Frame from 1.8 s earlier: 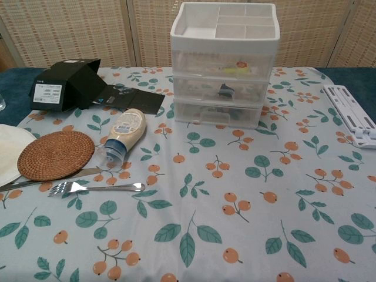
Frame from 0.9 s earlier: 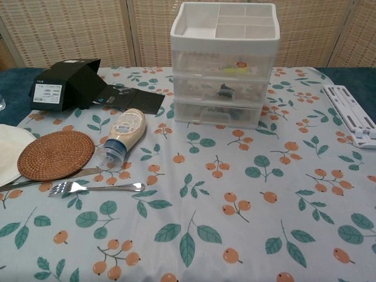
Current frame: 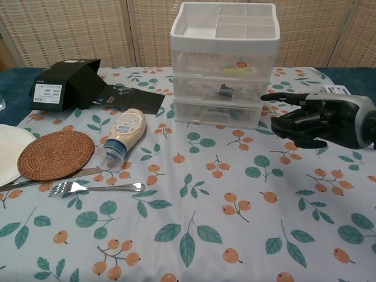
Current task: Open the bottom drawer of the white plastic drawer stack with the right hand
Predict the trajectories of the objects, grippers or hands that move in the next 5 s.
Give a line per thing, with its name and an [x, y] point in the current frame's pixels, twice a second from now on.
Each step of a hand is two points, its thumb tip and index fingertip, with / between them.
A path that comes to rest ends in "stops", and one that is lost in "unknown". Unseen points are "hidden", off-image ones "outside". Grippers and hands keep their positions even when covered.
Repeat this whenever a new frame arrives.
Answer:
clear plastic drawer: [221, 82] [221, 82] [221, 82] [221, 82] [221, 82] [220, 82] [220, 83] [218, 88] [218, 91] stops
black coffee capsule: [226, 91] [226, 91] [226, 91] [226, 91] [226, 91] [225, 91] [224, 92] [224, 97] [223, 100] stops
white coffee capsule: [211, 90] [211, 90] [211, 90] [211, 90] [211, 90] [211, 90] [210, 91] [209, 96] [209, 99] stops
white coffee capsule: [254, 94] [254, 94] [254, 94] [254, 94] [254, 94] [254, 94] [253, 95] [253, 98] [253, 103] hidden hidden
five-fingered robot hand: [274, 122]/[263, 98] [244, 115]/[240, 98] [223, 112]/[222, 99] [210, 110]/[210, 99] [207, 109]/[206, 99] [205, 109]/[204, 98] [205, 110]/[203, 99] [206, 116]/[201, 104] [210, 123]/[204, 110] [225, 122]/[211, 104] [248, 105]/[231, 83]

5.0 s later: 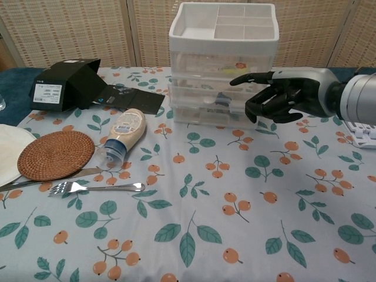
clear plastic drawer: [218, 91] [218, 91] [217, 96] [215, 103] [213, 114] [212, 119] stops
black coffee capsule: [223, 100] [223, 100] [223, 105] [221, 112] [219, 124] [219, 128] stops
white coffee capsule: [209, 99] [209, 99] [208, 104] [206, 112] [203, 123] [203, 128] stops
five-fingered robot hand: [248, 105]/[231, 83] [248, 105]/[235, 84] [249, 110]/[233, 97] [249, 117]/[230, 111] [249, 131]/[227, 123] [256, 130]/[233, 112] [263, 105]/[233, 75] [250, 92]/[212, 62] [239, 96]/[194, 68] [236, 108]/[190, 85] [238, 118]/[195, 101]

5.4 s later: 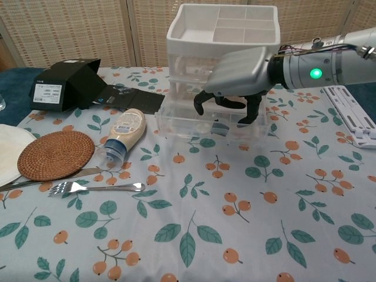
black coffee capsule: [220, 128] [220, 128] [220, 128] [219, 128] [216, 127] [213, 127] [214, 127] [215, 111] [230, 114] [241, 147] [238, 166]
white coffee capsule: [203, 128] [203, 128] [203, 128] [203, 128] [199, 128] [196, 128] stops
five-fingered robot hand: [239, 125]/[200, 113] [237, 128]/[203, 118] [233, 129]/[204, 120] [230, 128]/[201, 119] [225, 129]/[197, 120] [221, 130]/[202, 121] [221, 129]/[208, 121] [223, 115]/[210, 105] [239, 118]/[224, 108] [251, 150]/[235, 141] [248, 168]/[231, 162]

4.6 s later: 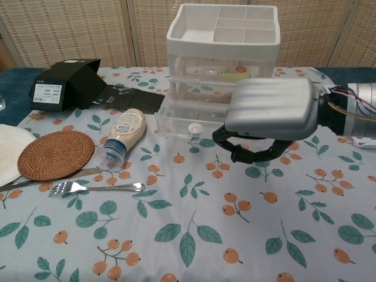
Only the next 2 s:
black coffee capsule: [242, 155] [237, 169] [232, 176] stops
five-fingered robot hand: [252, 157]/[236, 150] [247, 170]/[230, 164] [247, 160]/[194, 150] [316, 113]/[261, 76] outside

